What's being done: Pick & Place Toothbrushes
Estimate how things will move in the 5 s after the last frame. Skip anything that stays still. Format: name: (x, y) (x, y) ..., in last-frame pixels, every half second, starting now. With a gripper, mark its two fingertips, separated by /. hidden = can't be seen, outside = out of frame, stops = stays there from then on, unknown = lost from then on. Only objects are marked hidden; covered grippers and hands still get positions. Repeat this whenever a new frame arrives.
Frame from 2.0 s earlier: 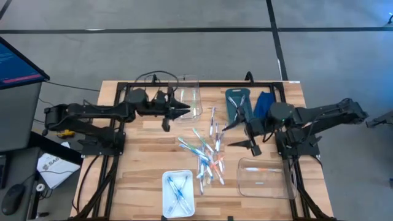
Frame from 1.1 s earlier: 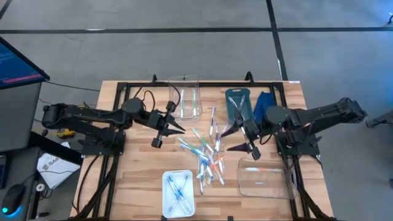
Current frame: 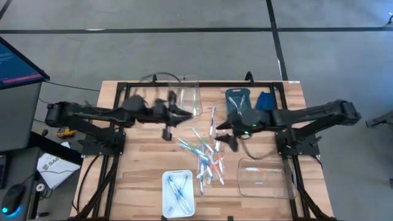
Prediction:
robot's left gripper: (193, 114)/(193, 116) (175, 114)/(174, 115) (173, 108)/(173, 109) (172, 109)/(172, 110) (172, 109)/(172, 110) stops
robot's right gripper: (214, 137)/(216, 128) (201, 138)/(207, 137) (201, 165)/(208, 166) (205, 163)/(214, 164) (205, 134)/(214, 135) (206, 138)/(214, 136) (206, 129)/(207, 129) (211, 132)/(211, 132) (205, 124)/(205, 124) stops

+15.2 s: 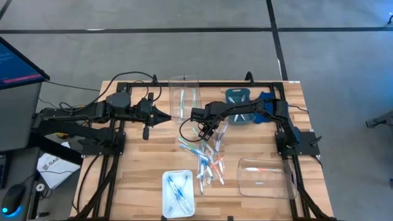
purple and white toothbrush: hidden hidden hidden hidden hidden (223, 116) (230, 108) (236, 101) (243, 93) (239, 99) (239, 101)
clear container with green toothbrushes: (185, 99) (185, 99) (185, 99) (173, 102) stops
purple and white toothbrush: (217, 138) (218, 137) (219, 136) (222, 134) stops
robot's left gripper: (172, 117)/(171, 119) (172, 117)/(172, 119) (172, 117)/(172, 118) (172, 117)/(172, 118) (172, 117)/(172, 118) (172, 117)/(172, 118) (172, 117)/(172, 119) (172, 118)/(172, 119) (175, 98)/(176, 99) (182, 90)/(182, 91) (183, 92)/(183, 93)
robot's right gripper: (209, 131)/(213, 125) (213, 135)/(216, 129) (213, 135)/(215, 132) (214, 132)/(215, 131) (216, 129)/(216, 128) (215, 125)/(216, 125) (226, 108)/(226, 108) (235, 103)/(236, 103) (249, 101)/(250, 101) (246, 106)/(246, 106) (246, 108)/(246, 107)

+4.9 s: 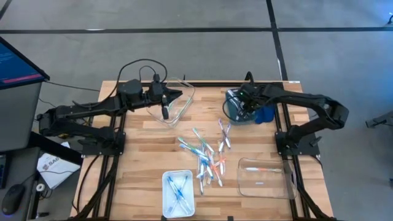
robot's left gripper: (183, 92)/(183, 93) (183, 92)/(183, 93) (183, 92)/(183, 93) (183, 92)/(183, 93) (183, 92)/(183, 93) (183, 92)/(183, 93) (184, 91)/(184, 92) (180, 102)/(180, 102) (170, 127)/(170, 128) (169, 137)/(169, 137) (168, 121)/(168, 121)
robot's right gripper: (246, 108)/(247, 107) (245, 108)/(245, 108) (246, 110)/(247, 109) (244, 111)/(245, 110) (243, 115)/(244, 115) (242, 114)/(243, 112) (239, 111)/(244, 105) (235, 104)/(241, 98) stops

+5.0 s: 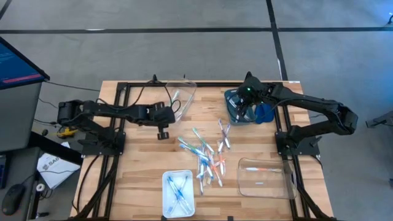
clear container with green toothbrushes: (176, 101) (182, 101) (185, 99) stops
robot's left gripper: (168, 121)/(168, 121) (177, 119)/(177, 119) (183, 118)/(183, 118) (191, 124)/(191, 124) (192, 128)/(192, 129) (190, 131)/(190, 131) (190, 133)/(190, 133) (190, 133)/(190, 133) (190, 140)/(190, 140) (189, 145)/(189, 146) (186, 160)/(186, 161)
robot's right gripper: (235, 104)/(239, 98) (235, 104)/(239, 98) (235, 104)/(238, 98) (232, 109)/(235, 103) (229, 121)/(231, 115) (228, 134)/(230, 128) (227, 129)/(228, 124) (223, 139)/(224, 134) (218, 161)/(218, 157) (216, 164)/(218, 160) (214, 165)/(216, 160)

